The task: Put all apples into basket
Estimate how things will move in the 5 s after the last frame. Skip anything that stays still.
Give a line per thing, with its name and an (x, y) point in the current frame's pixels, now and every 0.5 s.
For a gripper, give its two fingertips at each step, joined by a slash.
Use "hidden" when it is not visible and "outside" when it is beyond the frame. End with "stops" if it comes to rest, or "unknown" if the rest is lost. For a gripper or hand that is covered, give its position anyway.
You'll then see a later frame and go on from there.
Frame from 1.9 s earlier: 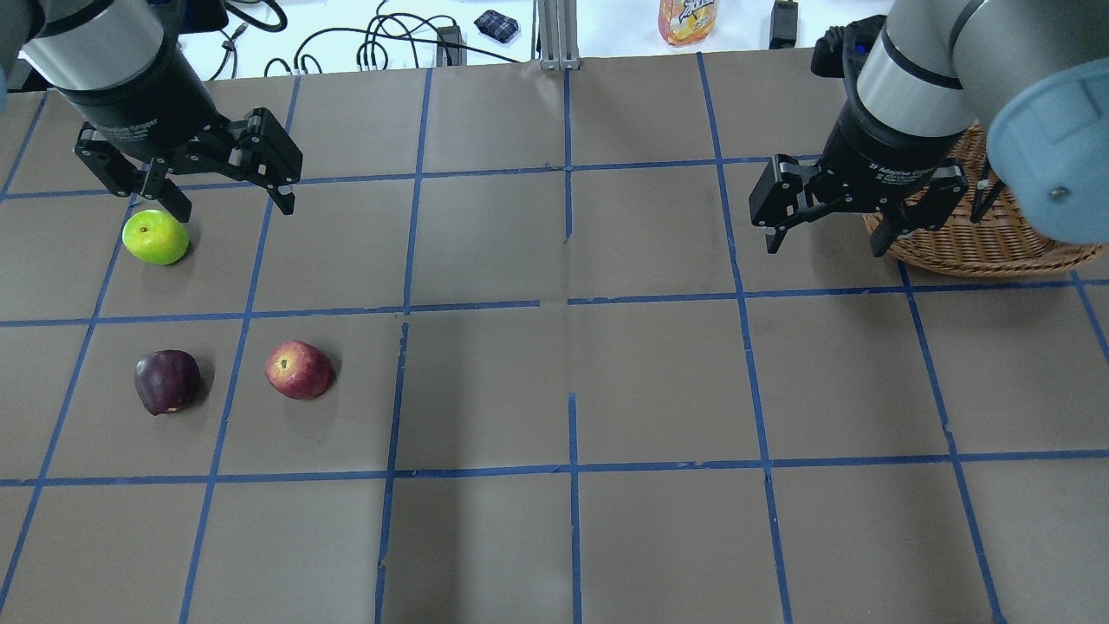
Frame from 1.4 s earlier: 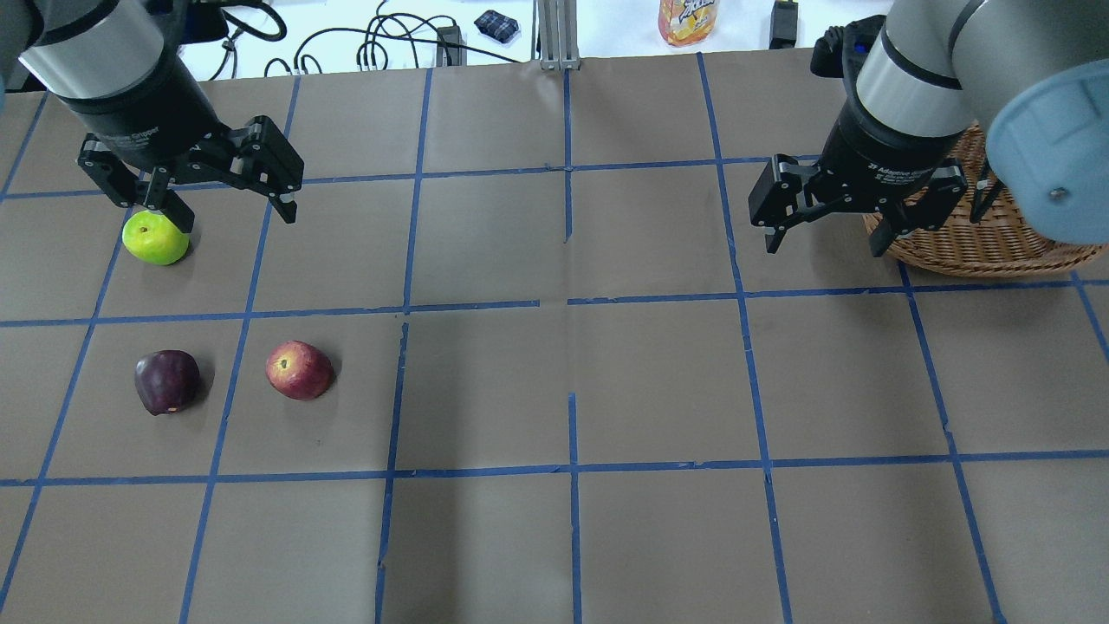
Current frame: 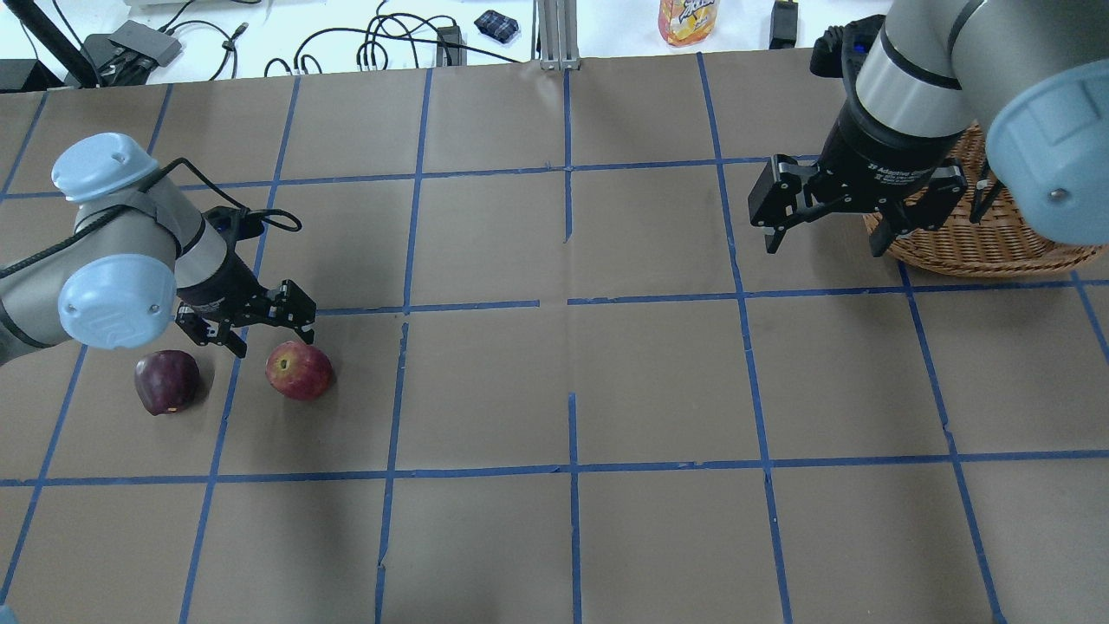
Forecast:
red apple: (300, 369) (297, 364) (300, 329) (444, 267) (557, 282) (567, 281) (567, 281) (567, 281) (567, 281) (567, 280) (570, 269)
dark purple apple: (168, 381) (168, 381) (168, 381) (168, 381) (168, 381) (168, 381) (168, 381) (168, 381) (169, 382) (171, 384) (159, 358)
robot's left gripper: (247, 349)/(309, 336) (267, 374)/(324, 363) (273, 334)/(323, 320) (444, 268)/(492, 248) (537, 293)/(582, 275) (503, 239)/(560, 215) (256, 200)/(321, 189) (104, 295)/(165, 288) (118, 352)/(174, 346) (147, 379)/(201, 377) (144, 375)/(193, 376)
robot's right gripper: (773, 245)/(869, 248) (755, 237)/(849, 244) (780, 243)/(876, 245) (792, 243)/(889, 243) (784, 251)/(877, 251) (756, 238)/(841, 239) (659, 226)/(735, 235) (565, 252)/(630, 263) (537, 265)/(598, 278) (537, 279)/(595, 292) (542, 281)/(587, 292)

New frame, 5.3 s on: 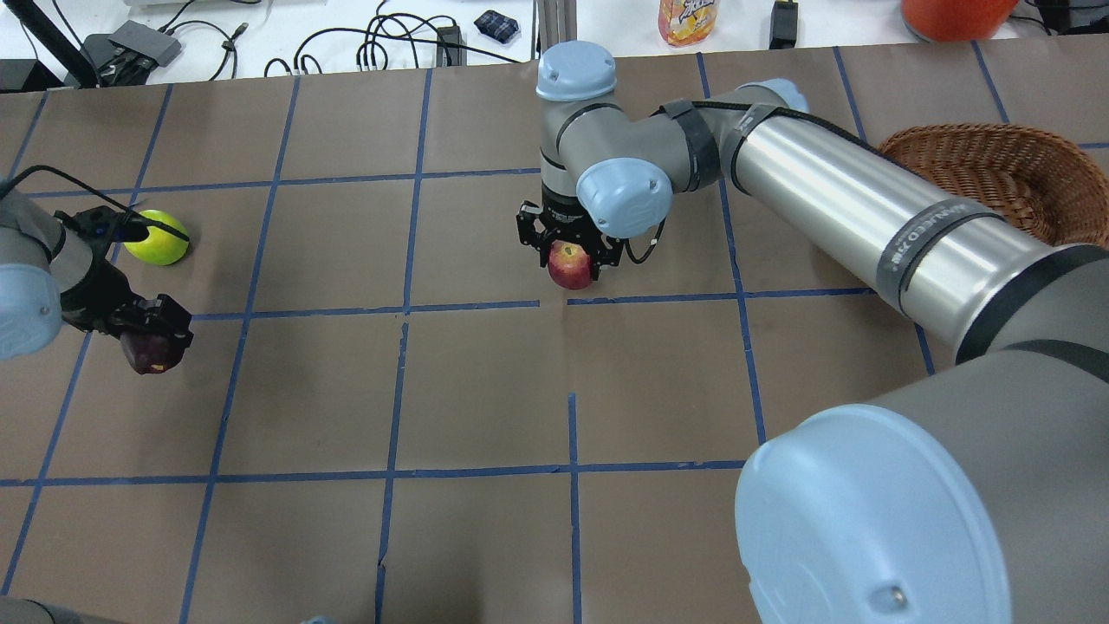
red apple: (572, 262) (768, 185) (960, 167) (1045, 173) (1059, 183) (1057, 188) (1056, 193) (1055, 196) hidden hidden hidden
dark purple apple: (152, 343) (336, 281) (499, 263) (554, 274) (567, 274) stops
robot's left gripper: (141, 340)/(191, 341) (307, 284)/(356, 270) (476, 267)/(524, 246) (534, 281)/(580, 262) (526, 261)/(582, 241) (371, 184)/(432, 166) (150, 183)/(214, 187) (108, 223)/(163, 229) (117, 246)/(168, 248) (132, 245)/(178, 246) (137, 237)/(182, 238)
robot's right gripper: (554, 262)/(600, 274) (728, 187)/(785, 198) (935, 174)/(997, 171) (1027, 182)/(1082, 169) (1030, 195)/(1082, 181) (1035, 205)/(1100, 190) (993, 185)/(1060, 172) (816, 167)/(888, 155) (633, 194)/(704, 188) (551, 217)/(615, 216) (545, 251)/(606, 252)

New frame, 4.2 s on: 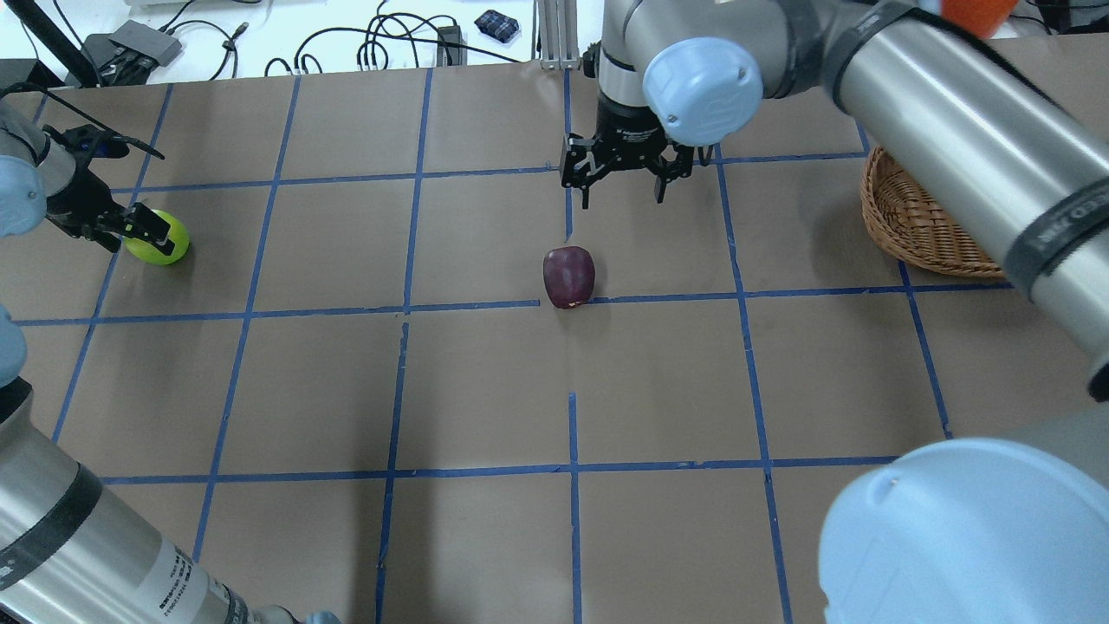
dark purple apple: (568, 276) (568, 276) (568, 276) (566, 277) (574, 262) (698, 199) (910, 163) (985, 182) (994, 189) (1002, 191) (1011, 191)
green apple: (156, 237) (158, 235) (160, 233) (160, 232) (175, 217) (250, 185) (408, 185) (544, 242) (567, 262) (574, 269) (574, 269)
robot's left gripper: (118, 247)/(169, 249) (137, 242)/(182, 243) (134, 235)/(182, 236) (132, 233)/(180, 234) (138, 220)/(181, 223) (218, 188)/(265, 184) (385, 193)/(436, 177) (520, 249)/(570, 230) (540, 266)/(595, 247) (442, 197)/(503, 178) (281, 180)/(356, 163)
robot's right gripper: (589, 204)/(657, 199) (543, 231)/(605, 231) (545, 257)/(605, 260) (540, 268)/(596, 272) (545, 268)/(593, 271) (659, 193)/(715, 198) (877, 163)/(938, 157) (961, 181)/(1015, 172) (963, 194)/(1015, 182) (993, 212)/(1055, 199) (1000, 198)/(1065, 184)

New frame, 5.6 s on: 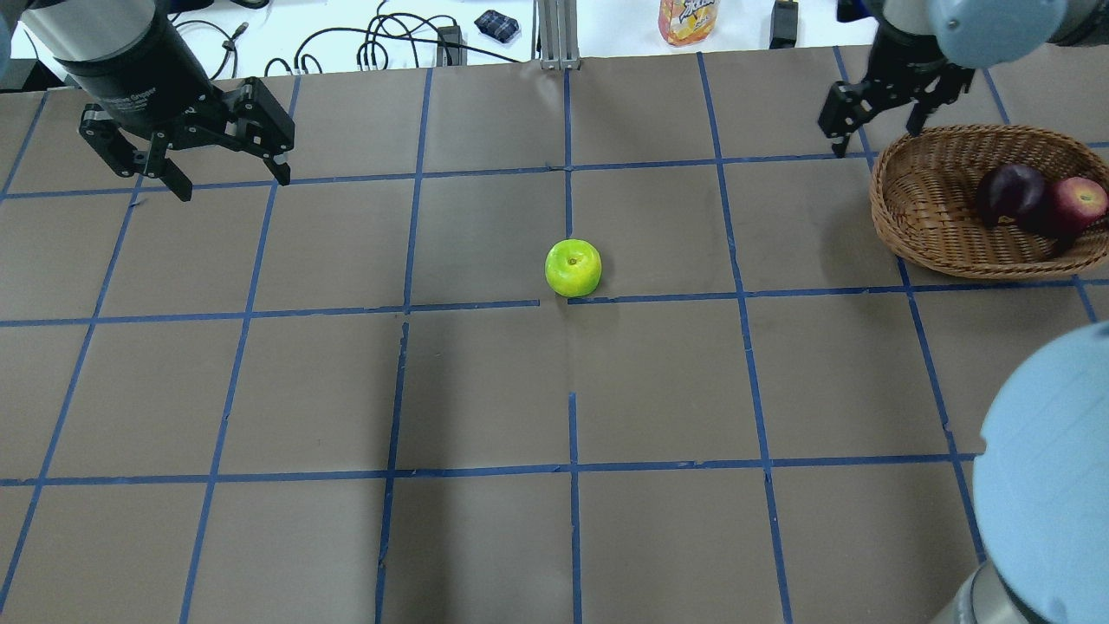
green apple: (574, 269) (574, 269) (574, 269) (574, 269) (574, 269) (574, 269) (613, 227) (812, 155) (865, 163) (908, 175) (947, 192)
robot's left gripper: (193, 193)/(283, 179) (189, 206)/(282, 191) (194, 207)/(286, 193) (193, 214)/(285, 200) (197, 220)/(288, 206) (194, 219)/(286, 205) (197, 220)/(288, 205) (199, 222)/(290, 207) (193, 220)/(285, 206) stops
robot's right gripper: (844, 152)/(913, 132) (670, 168)/(740, 168) (571, 205)/(635, 213) (542, 233)/(603, 241) (546, 255)/(605, 261) (551, 265)/(604, 270) (590, 220)/(647, 228) (786, 146)/(853, 156) (910, 162)/(976, 163) (916, 179)/(974, 176) (912, 185)/(971, 181)

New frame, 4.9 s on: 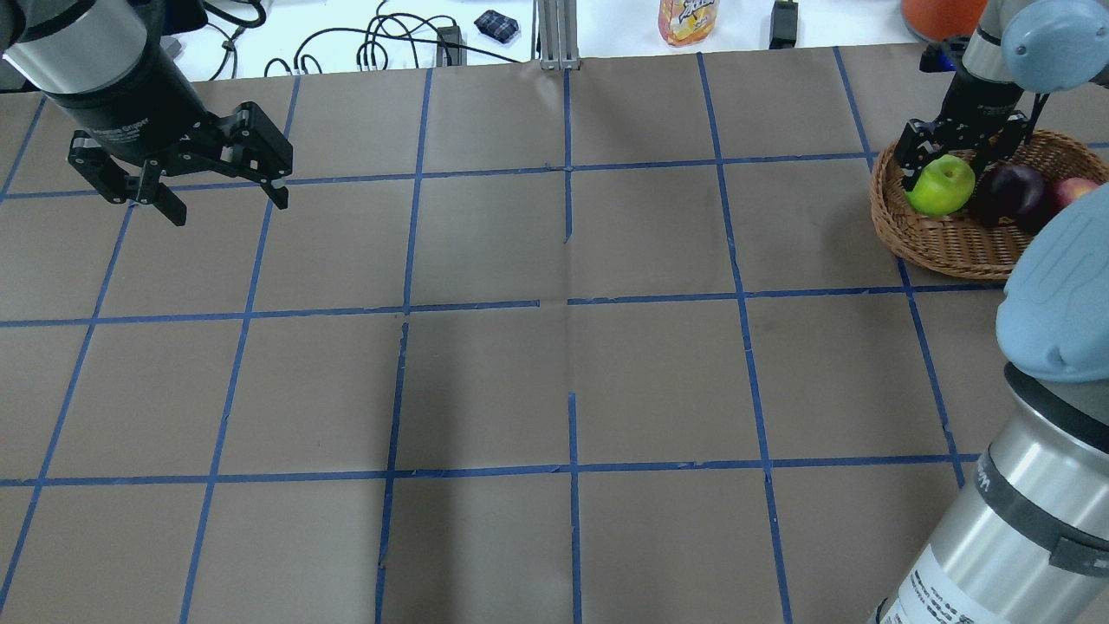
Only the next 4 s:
green apple: (941, 185) (971, 216) (988, 236) stops
robot's left gripper: (188, 217)/(282, 202) (180, 219)/(275, 204) (175, 218)/(271, 202) (171, 223)/(269, 208) (176, 222)/(272, 207) (172, 223)/(270, 209) (153, 218)/(255, 206) (165, 214)/(264, 202) (191, 221)/(287, 208)
robot's right gripper: (913, 185)/(970, 180) (916, 185)/(980, 180) (923, 160)/(995, 155) (870, 135)/(958, 133) (773, 149)/(877, 152) (746, 191)/(844, 193) (793, 196)/(895, 202) (810, 196)/(915, 204) (811, 193)/(916, 201)

